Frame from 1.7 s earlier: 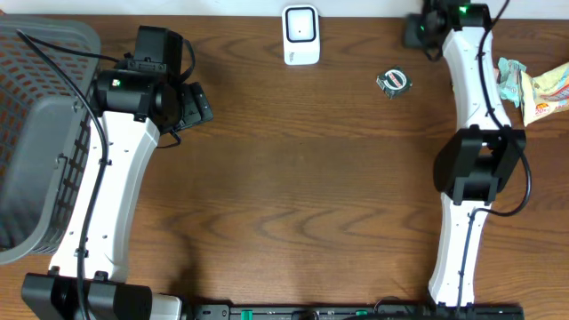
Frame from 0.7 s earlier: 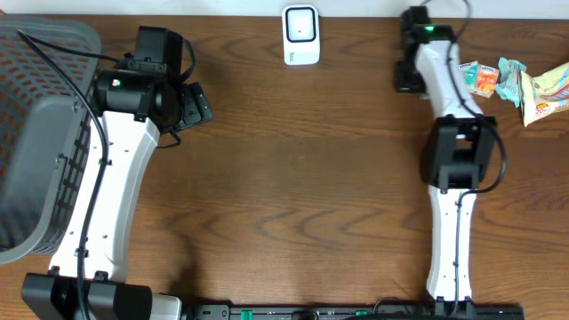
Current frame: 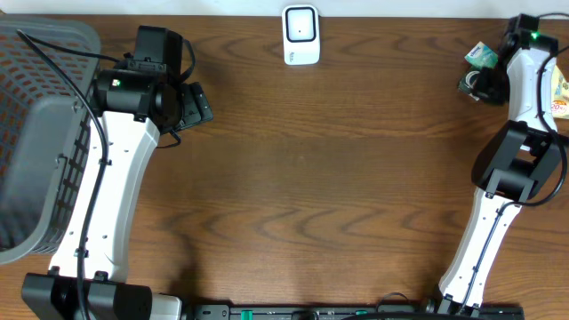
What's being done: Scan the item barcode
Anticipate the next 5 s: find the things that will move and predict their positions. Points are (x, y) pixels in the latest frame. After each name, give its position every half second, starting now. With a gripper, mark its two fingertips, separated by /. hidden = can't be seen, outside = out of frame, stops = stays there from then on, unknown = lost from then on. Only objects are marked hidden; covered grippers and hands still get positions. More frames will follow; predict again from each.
dark green packet with round label: (473, 83) (473, 84) (474, 84) (474, 84) (472, 84) hidden (513, 101) (514, 101) hidden hidden hidden
robot's right gripper: (491, 103)/(491, 103) (453, 62)/(453, 62) (486, 93)/(486, 93) (462, 60)/(466, 61) (457, 68)/(458, 68) (490, 103)/(490, 103) (504, 52)/(516, 57) (443, 56)/(475, 63) (364, 74)/(400, 68) (364, 82)/(401, 75) (380, 91)/(425, 81)

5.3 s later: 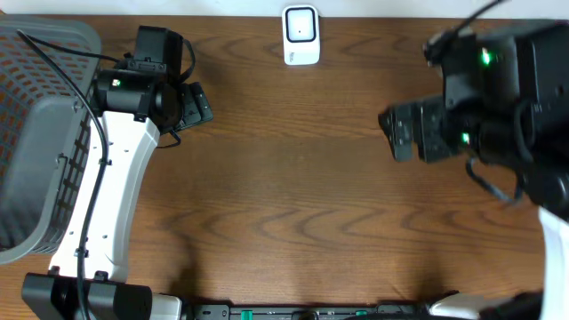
robot's right gripper: (384, 123)/(445, 107) (399, 177)/(455, 165) (392, 223)/(441, 222) (390, 217)/(440, 214) (390, 216)/(440, 214) (390, 191)/(439, 186) (401, 186)/(449, 181) (407, 179)/(456, 173) (417, 176)/(468, 173) (417, 181)/(465, 181) (417, 182)/(466, 180)

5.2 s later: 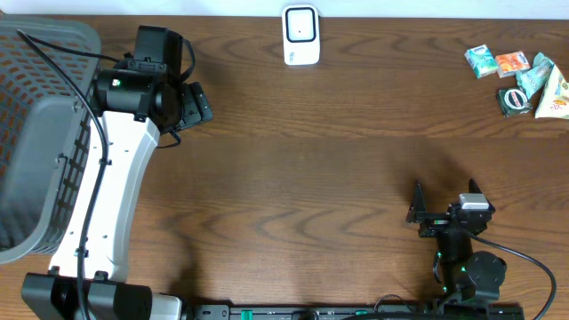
robot's left gripper: (148, 127)/(195, 111) (148, 127)/(195, 111) (148, 127)/(195, 111) (144, 140)/(192, 125) (154, 163)/(197, 143) (165, 160)/(206, 145) (143, 188)/(184, 176) (145, 178)/(192, 177) (157, 179)/(204, 185) (156, 180)/(203, 185) (148, 183)/(196, 182)

